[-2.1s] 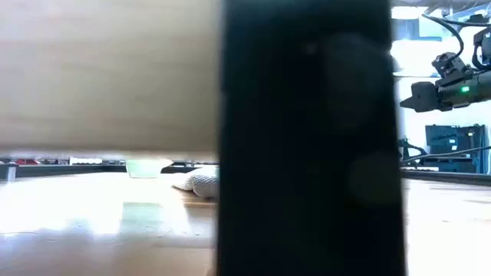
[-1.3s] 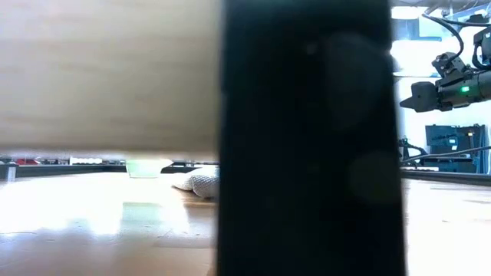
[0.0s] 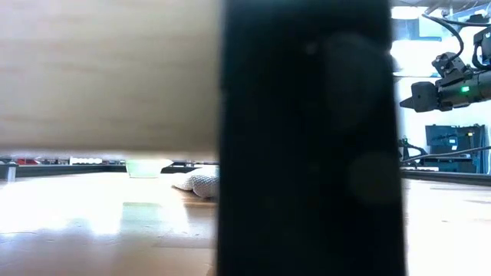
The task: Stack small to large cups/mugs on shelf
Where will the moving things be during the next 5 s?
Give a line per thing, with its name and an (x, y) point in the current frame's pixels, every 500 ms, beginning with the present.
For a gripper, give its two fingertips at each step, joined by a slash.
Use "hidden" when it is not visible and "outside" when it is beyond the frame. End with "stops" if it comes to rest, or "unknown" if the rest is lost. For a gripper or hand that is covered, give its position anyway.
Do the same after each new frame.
robot's right gripper: (401, 105)/(407, 105) (401, 105)/(407, 105) (401, 105)/(407, 105) (401, 105)/(407, 105) (401, 105)/(407, 105) (408, 106)/(416, 105) (408, 105)/(416, 106) (407, 104)/(416, 105) (407, 102)/(416, 103) (398, 32)/(403, 38) outside

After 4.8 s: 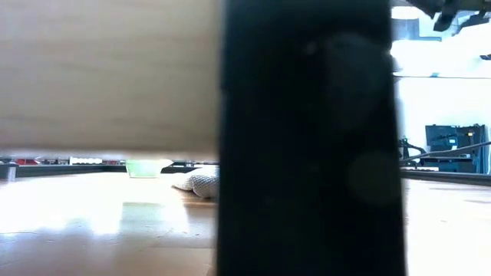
robot's left gripper: (131, 93)/(139, 91) (134, 47)/(139, 40) (130, 12)/(130, 2) (129, 41)/(131, 33) (128, 45)/(131, 38) (118, 79)/(127, 77) (118, 89)/(126, 88) stops
robot's right gripper: outside outside (393, 18)/(393, 27) (374, 52)/(375, 60) (362, 35)/(364, 44) (392, 42)/(400, 50) (383, 39)/(390, 46) (381, 44)/(388, 50) (375, 48)/(382, 54) (360, 48)/(368, 54) (352, 45)/(369, 60)

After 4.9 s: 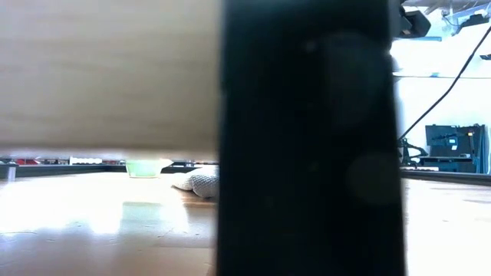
robot's right gripper: (353, 46)/(368, 59) (348, 40)/(359, 57) (337, 46)/(347, 61) (329, 97)/(335, 99) (327, 131)/(333, 130) (323, 132)/(329, 132) (322, 132)/(328, 132) (321, 131)/(327, 132) (320, 132)/(326, 133) (325, 143)/(331, 142) (326, 143)/(329, 142)

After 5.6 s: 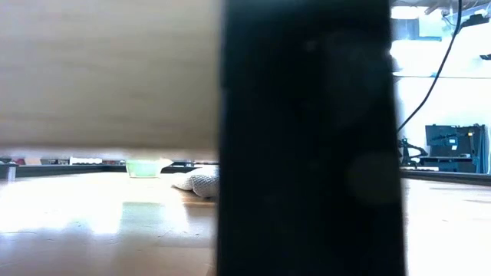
robot's right gripper: (327, 142)/(327, 142) (315, 131)/(315, 131) (276, 82)/(276, 82) (253, 52)/(253, 52) (207, 78)/(207, 78) (177, 110)/(177, 110) (179, 125)/(180, 126) (178, 124)/(182, 127) (170, 120)/(175, 123) stops

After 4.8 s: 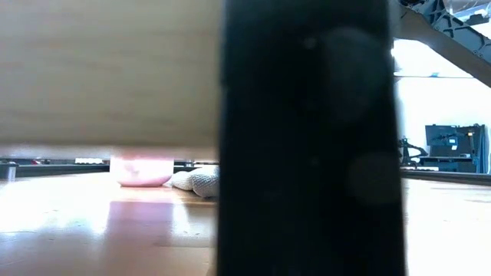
robot's left gripper: (118, 95)/(127, 92) (118, 95)/(127, 92) (126, 82)/(134, 74) (135, 70)/(139, 60) (135, 71)/(139, 61) (134, 71)/(139, 62) (133, 71)/(139, 62) (132, 72)/(138, 63) (132, 72)/(138, 63) (139, 60)/(140, 49) (154, 40)/(147, 24)
robot's right gripper: (169, 119)/(174, 122) (163, 113)/(179, 123) (205, 35)/(214, 48) (248, 15)/(252, 21) (253, 20)/(258, 27) (297, 44)/(302, 50) (342, 57)/(345, 63) (366, 77)/(369, 83) (377, 80)/(379, 85) stops

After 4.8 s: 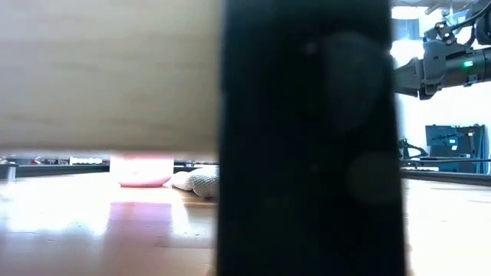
robot's left gripper: (143, 33)/(136, 18) (165, 61)/(163, 46) (164, 90)/(162, 83) (162, 97)/(159, 90) (162, 97)/(160, 90) (161, 99)/(161, 92) (159, 98)/(159, 89) (158, 97)/(157, 89) (153, 111)/(152, 103) (154, 116)/(154, 109) (155, 120)/(155, 113)
robot's right gripper: (377, 81)/(379, 87) (377, 88)/(381, 93) (379, 97)/(382, 101) (379, 97)/(382, 101) (379, 97)/(382, 102) (379, 97)/(382, 102) (379, 97)/(382, 102) (379, 97)/(382, 102) (379, 98)/(382, 102) stops

